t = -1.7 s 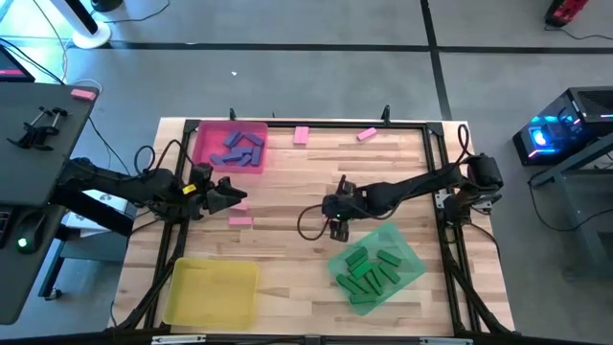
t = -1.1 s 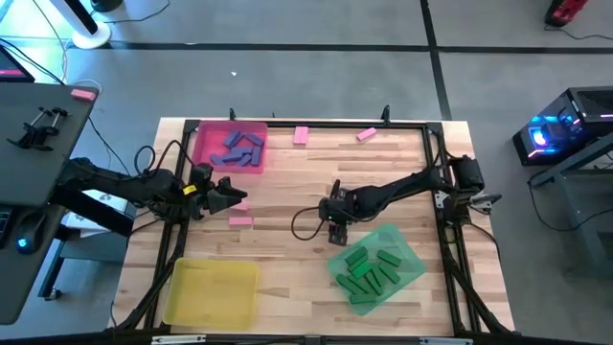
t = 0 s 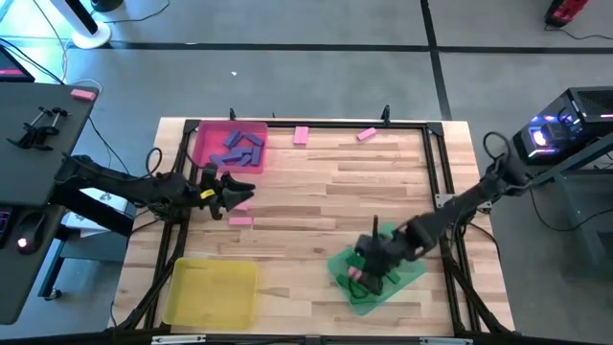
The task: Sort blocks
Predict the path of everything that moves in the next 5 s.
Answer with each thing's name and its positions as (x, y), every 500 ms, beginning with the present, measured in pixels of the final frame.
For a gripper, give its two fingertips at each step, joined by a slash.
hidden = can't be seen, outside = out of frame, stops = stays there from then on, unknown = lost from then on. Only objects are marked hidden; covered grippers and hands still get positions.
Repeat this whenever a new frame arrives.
pink block: (355, 274) hidden hidden hidden hidden hidden hidden (377, 287) (379, 288) hidden (271, 272)
robot's left gripper: (255, 188)/(254, 194) (258, 189)/(256, 195) (263, 196)/(261, 203) (265, 203)/(264, 209) (265, 203)/(264, 209) (265, 204)/(264, 209) (265, 204)/(264, 209) (265, 206)/(264, 211) (265, 207)/(263, 212) (238, 176)/(228, 182) (234, 173)/(223, 178)
robot's right gripper: (360, 274)/(361, 273) (365, 279)/(370, 272) (363, 279)/(372, 267) (361, 280)/(368, 271) (359, 283)/(366, 275) (362, 277)/(365, 274) (362, 281)/(369, 273) (369, 285)/(376, 276) (373, 283)/(374, 282) (362, 260)/(362, 260) (281, 272)/(281, 272)

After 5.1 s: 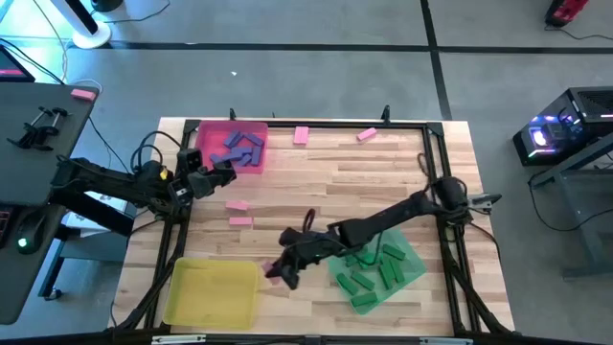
pink block: (271, 272) (252, 276) (233, 280) (226, 282) stops
pink block: (240, 221) (240, 221) (240, 221) (240, 221) hidden (240, 221) (244, 223) (247, 225) (248, 227) (250, 229) (235, 252)
robot's left gripper: (235, 173)/(224, 178) (237, 174)/(226, 178) (238, 170)/(227, 175) (273, 182)/(272, 188) (237, 220)/(238, 230) (238, 218)/(239, 228) (244, 220)/(244, 229) (254, 224)/(254, 229) (251, 216)/(251, 231) (251, 220)/(251, 222) (236, 257)/(236, 260)
robot's right gripper: (271, 270)/(271, 270) (235, 275)/(235, 274) (240, 284)/(243, 270) (308, 259)/(306, 245) (335, 242)/(339, 233) (331, 230)/(337, 222) stops

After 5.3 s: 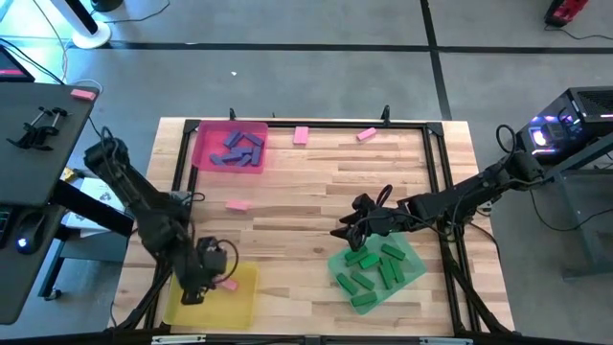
pink block: (211, 284) (215, 291) (219, 298) stops
pink block: (237, 205) hidden hidden hidden hidden (248, 223) (214, 271) hidden (198, 281) stops
robot's left gripper: (217, 279)/(216, 283) (230, 259)/(229, 277) (249, 202)/(249, 218) (245, 198)/(239, 212) (238, 205)/(236, 213) (258, 213)/(258, 215) (208, 271)/(207, 275) (203, 279)/(200, 294) (258, 211)/(257, 229) (262, 143)/(273, 150) (257, 129)/(268, 136)
robot's right gripper: (333, 230)/(339, 222) (333, 230)/(339, 222) (333, 225)/(339, 217) (333, 223)/(340, 215) (333, 221)/(340, 214) (333, 222)/(340, 214) (333, 221)/(340, 214) (330, 221)/(337, 214) (321, 172)/(328, 172) (363, 129)/(364, 129) (366, 138)/(366, 138)

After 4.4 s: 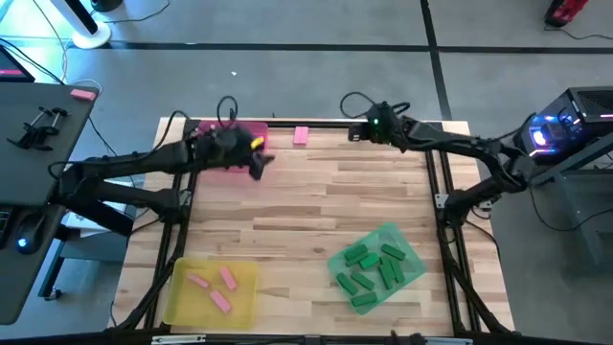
pink block: hidden hidden (367, 134) hidden hidden hidden (306, 187) (306, 186) (307, 187) (303, 195) (297, 193)
robot's left gripper: (265, 148)/(274, 158) (259, 131)/(270, 138) (259, 131)/(270, 138) (260, 131)/(269, 139) (261, 133)/(270, 141) (271, 152)/(277, 161) (281, 181)/(287, 189) (285, 185)/(293, 196) (303, 177)/(304, 192) (304, 181)/(305, 194) (301, 190)/(301, 193)
robot's right gripper: (358, 129)/(359, 129) (366, 135)/(367, 135) (364, 136)/(364, 136) (367, 138)/(367, 138) (341, 168)/(341, 168) (324, 199)/(324, 199) (299, 195)/(299, 195) (317, 186)/(317, 186) (353, 175)/(353, 175) (354, 182)/(354, 182) (357, 188)/(357, 188)

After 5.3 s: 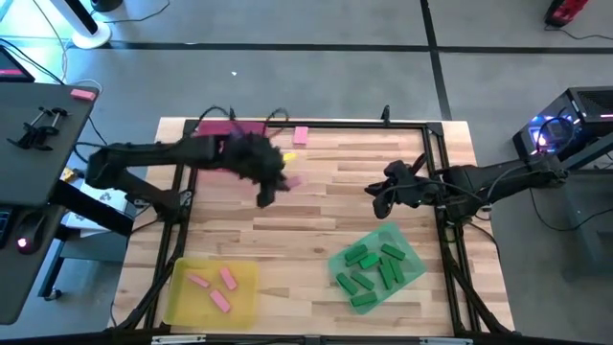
pink block: (290, 183) (271, 230) (252, 276) (240, 304) stops
pink block: (298, 135) (298, 135) (298, 135) (298, 135) (298, 135) (298, 135) hidden (298, 188) hidden (298, 205) (297, 205)
robot's left gripper: (289, 183)/(289, 186) (245, 264)/(246, 267) (224, 279)/(228, 291) (290, 199)/(297, 209) (299, 130)/(306, 134) (303, 134)/(303, 134) (299, 139)/(299, 139) (299, 169)/(299, 169) (297, 203)/(297, 203) (294, 196)/(294, 196) (270, 210)/(270, 211)
robot's right gripper: (368, 187)/(368, 187) (371, 188)/(371, 188) (371, 188)/(371, 188) (371, 188)/(371, 188) (374, 175)/(374, 175) (375, 170)/(375, 170) (374, 169)/(374, 169) (374, 172)/(374, 172) (373, 172)/(373, 172) (373, 175)/(373, 175) (374, 178)/(374, 178)

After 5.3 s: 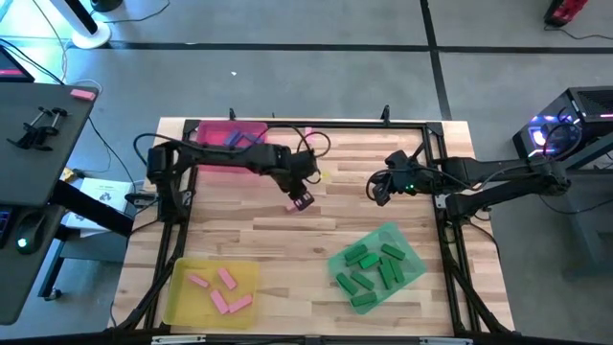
pink block: (297, 205) (296, 203) hidden hidden hidden hidden (220, 310) (221, 319) stops
pink block: (308, 136) (308, 136) (308, 136) (308, 136) (308, 136) (308, 136) (308, 136) (308, 136) (308, 136) (306, 139) (296, 149)
robot's left gripper: (300, 194)/(302, 196) (295, 193)/(302, 203) (292, 198)/(300, 209) (294, 198)/(295, 200) (261, 207)/(261, 210) (223, 277)/(223, 281) (212, 281)/(217, 293) (298, 185)/(306, 189) (305, 129)/(315, 135) (300, 134)/(310, 139) (280, 148)/(288, 156)
robot's right gripper: (374, 178)/(374, 178) (374, 178)/(374, 178) (374, 178)/(374, 178) (374, 178)/(374, 178) (370, 165)/(370, 165) stops

